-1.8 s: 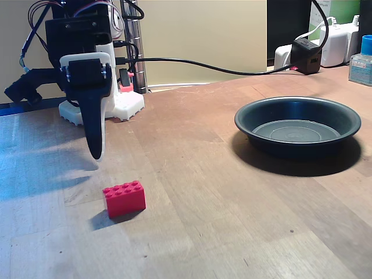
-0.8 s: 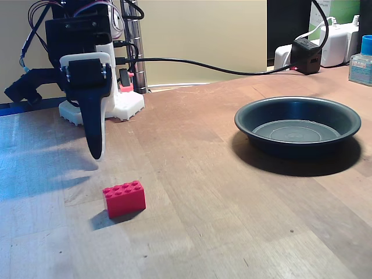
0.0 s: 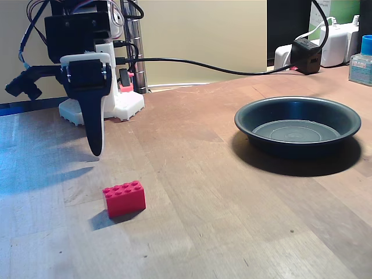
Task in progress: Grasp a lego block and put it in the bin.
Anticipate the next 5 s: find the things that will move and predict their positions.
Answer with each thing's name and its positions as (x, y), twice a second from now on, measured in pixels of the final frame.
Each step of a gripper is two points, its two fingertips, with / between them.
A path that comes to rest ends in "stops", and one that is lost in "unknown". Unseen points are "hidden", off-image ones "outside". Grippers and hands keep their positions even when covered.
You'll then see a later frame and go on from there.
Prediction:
red lego block: (124, 199) (124, 199) (124, 199) (124, 199) (124, 199) (120, 194) (139, 169) (176, 134) (213, 99) (253, 105) (286, 114)
black and white gripper: (96, 155)/(98, 156) (89, 136)/(89, 135) (101, 144)/(95, 137) (121, 176)/(107, 161) (127, 201)/(111, 183) (123, 204)/(111, 189) (141, 179)/(132, 168) (177, 143)/(170, 133) (213, 106)/(208, 99) (253, 112)/(246, 104) (286, 123)/(279, 114)

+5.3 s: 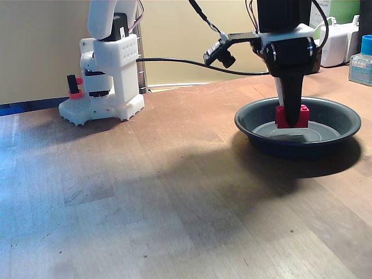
red lego block: (292, 116) (283, 128) stops
black and white gripper: (292, 126)/(284, 116) (296, 133)/(285, 116) (282, 123)/(276, 113) (273, 87)/(265, 78) (204, 77)/(199, 75) (127, 103)/(123, 104) (115, 136)/(112, 137) (108, 157)/(107, 157) (109, 163)/(109, 165) (110, 166)/(110, 169) (110, 166)/(110, 169)

